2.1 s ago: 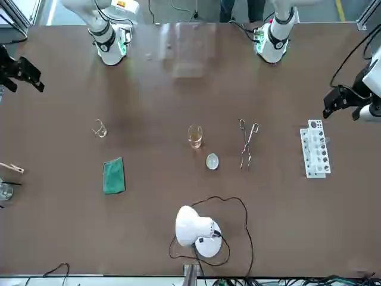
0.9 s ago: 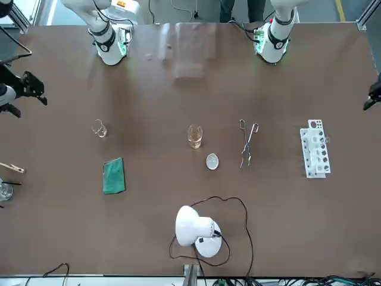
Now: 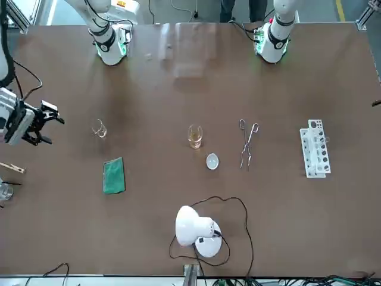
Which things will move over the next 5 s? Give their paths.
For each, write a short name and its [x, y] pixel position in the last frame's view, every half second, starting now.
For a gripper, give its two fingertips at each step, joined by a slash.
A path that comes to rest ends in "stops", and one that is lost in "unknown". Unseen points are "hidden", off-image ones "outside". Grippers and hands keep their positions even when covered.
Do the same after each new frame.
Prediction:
left gripper: [64, 123]/[51, 143] [77, 126]/[71, 148] [89, 119]/[88, 141] [89, 116]/[88, 138] [89, 114]/[88, 135] [90, 115]/[89, 136] [93, 118]/[92, 138] [96, 118]/[95, 139] [100, 116]/[99, 137] [102, 116]/[102, 136] [103, 117]/[103, 137]
right gripper: [372, 105]/[380, 128] [354, 116]/[359, 142] [340, 125]/[344, 149] [332, 131]/[337, 154] [324, 137]/[329, 160] [319, 138]/[323, 158] [317, 139]/[319, 153] [318, 139]/[320, 152] [316, 139]/[318, 151] [317, 141]/[318, 149] [318, 140]/[319, 148]

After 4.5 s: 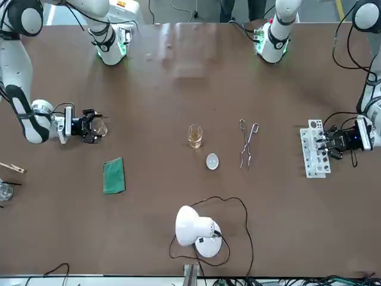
small glass beaker: [99, 128] [100, 128] [100, 128] [100, 128] [100, 129] [100, 129] [101, 130] [100, 131] [100, 131] [106, 134] [115, 138]
glass test tube: [320, 141] [320, 141] [320, 141] [320, 141] [321, 141] [321, 140] [322, 140] [322, 139] [323, 139] [325, 138] [328, 137]
left gripper: [102, 116]/[102, 136] [103, 117]/[103, 137] [104, 118]/[103, 138] [105, 119]/[104, 139] [106, 120]/[105, 139] [107, 122]/[107, 139] [108, 124]/[108, 139] [107, 125]/[107, 139] [107, 127]/[107, 138] [113, 130]/[113, 141] [123, 134]/[123, 144]
right gripper: [317, 141]/[318, 149] [318, 140]/[319, 148] [318, 140]/[319, 147] [319, 140]/[320, 147] [319, 139]/[320, 146] [320, 138]/[321, 145] [320, 137]/[321, 144] [320, 136]/[322, 143] [321, 135]/[322, 142] [323, 134]/[324, 141] [326, 133]/[327, 140]

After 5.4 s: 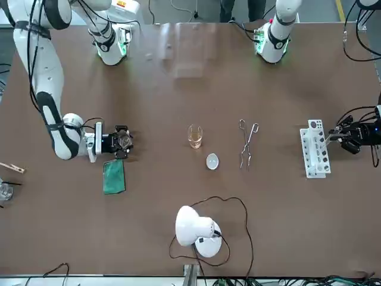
small glass beaker: [125, 141] [138, 144] [143, 144] [144, 144] [143, 144] stops
glass test tube: [332, 136] [320, 139] [294, 142] [265, 145] [240, 142] [224, 140] [221, 140] [217, 139] [216, 137] stops
left gripper: [132, 136]/[132, 147] [145, 139]/[145, 150] [151, 140]/[151, 150] [151, 139]/[151, 150] [151, 140]/[150, 150] stops
right gripper: [329, 132]/[330, 139] [316, 135]/[316, 142] [290, 136]/[290, 143] [261, 139]/[260, 146] [237, 138]/[236, 145] [222, 134]/[220, 141] [218, 135]/[217, 142] [215, 136]/[214, 143] [210, 134]/[209, 141] [207, 132]/[206, 139] [206, 132]/[206, 139]

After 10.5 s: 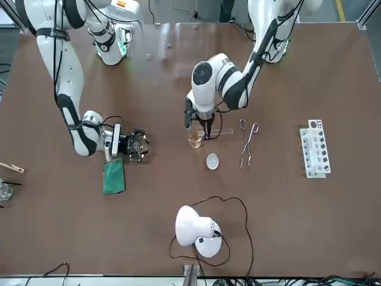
small glass beaker: [141, 145] [141, 145] [141, 145] [141, 145] [142, 145] [153, 142] [168, 138] [181, 133] [187, 128] [192, 122] [196, 118]
glass test tube: [215, 132] [215, 130] [214, 130] [213, 139] [235, 147] [266, 145] [294, 137] [317, 133] [328, 140] [326, 142] [326, 138]
left gripper: [149, 142]/[148, 152] [149, 142]/[148, 152] [149, 142]/[148, 152] [149, 142]/[148, 152] [150, 142]/[150, 152] [160, 139]/[160, 149] [176, 135]/[174, 144] [189, 130]/[187, 140] [195, 125]/[193, 135] [200, 119]/[198, 129] [204, 115]/[202, 125]
right gripper: [206, 129]/[207, 136] [205, 127]/[207, 135] [205, 127]/[206, 134] [208, 136]/[210, 143] [230, 143]/[232, 150] [262, 141]/[263, 148] [292, 134]/[291, 141] [315, 130]/[314, 138] [326, 137]/[326, 145] [327, 137]/[328, 145] [327, 131]/[328, 139]

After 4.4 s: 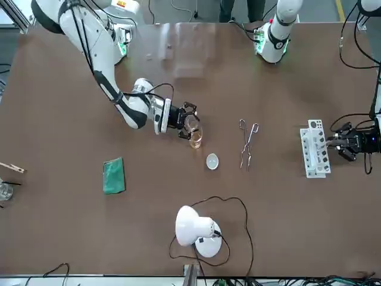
small glass beaker: [192, 123] [195, 119] [198, 115] stops
left gripper: [199, 120]/[197, 130] [204, 116]/[201, 126] [206, 112]/[204, 122] [207, 111]/[205, 120] [208, 109]/[207, 118] stops
right gripper: [327, 139]/[327, 146] [327, 132]/[328, 139] [326, 130]/[327, 138] [326, 131]/[327, 138] [326, 132]/[327, 139] [325, 133]/[326, 139] [325, 135]/[326, 142] [323, 136]/[324, 143] [321, 137]/[323, 144] [319, 138]/[321, 145] [318, 139]/[319, 146]

